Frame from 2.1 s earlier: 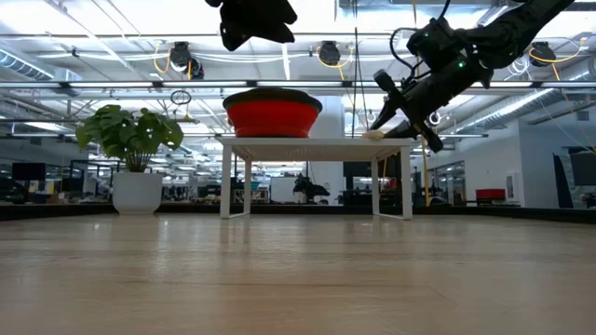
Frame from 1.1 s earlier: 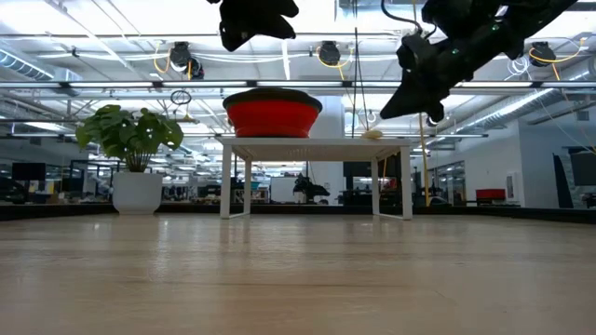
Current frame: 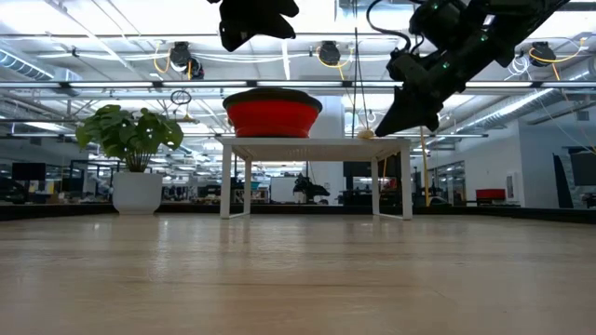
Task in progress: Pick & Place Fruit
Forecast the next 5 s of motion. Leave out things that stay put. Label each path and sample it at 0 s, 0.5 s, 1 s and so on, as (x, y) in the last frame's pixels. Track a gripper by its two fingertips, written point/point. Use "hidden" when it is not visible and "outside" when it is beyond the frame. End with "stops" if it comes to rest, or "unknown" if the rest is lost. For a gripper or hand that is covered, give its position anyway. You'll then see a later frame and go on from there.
robot's right gripper: (376, 133)/(376, 133) (373, 130)/(373, 130) (363, 132)/(363, 132) (359, 128)/(359, 128) (360, 125)/(360, 125) (362, 130)/(362, 130) (360, 127)/(360, 127) (374, 112)/(374, 112) (374, 129)/(374, 129) (372, 134)/(372, 134) (367, 129)/(367, 129)

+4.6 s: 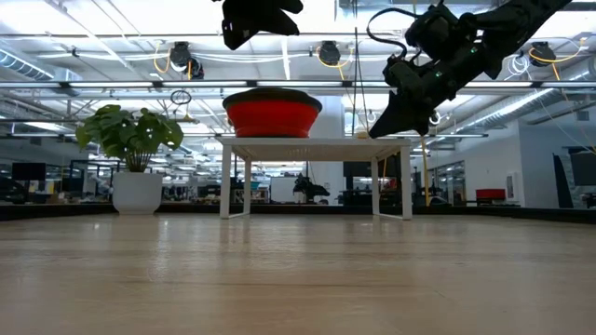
robot's left gripper: (296, 33)/(298, 13) (299, 30)/(301, 10) (301, 26)/(303, 6) (303, 24)/(305, 3) (303, 23)/(305, 1) (301, 17)/outside outside outside outside (142, 34)/(129, 17) (149, 53)/(142, 41)
robot's right gripper: (369, 134)/(369, 134) (367, 129)/(367, 129) (367, 128)/(367, 128) (366, 128)/(366, 128) (365, 129)/(365, 129) (360, 129)/(360, 129) (389, 75)/(389, 75) (435, 28)/(435, 28) (465, 41)/(465, 41) (446, 76)/(446, 76) (457, 108)/(457, 108)

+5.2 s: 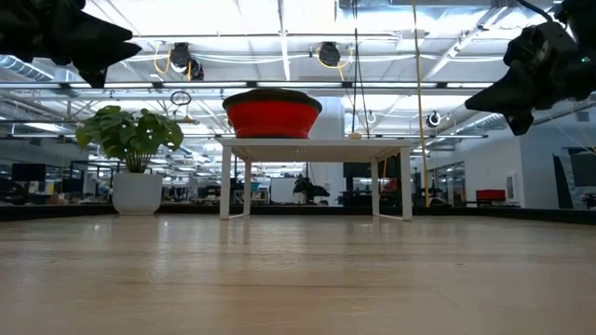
robot's left gripper: (142, 49)/(134, 36) (142, 57)/(133, 44) (145, 81)/(136, 70) stops
robot's right gripper: (466, 105)/(466, 105) (456, 102)/(456, 102) (449, 112)/(449, 112) (449, 108)/(449, 108) (448, 103)/(448, 103) stops

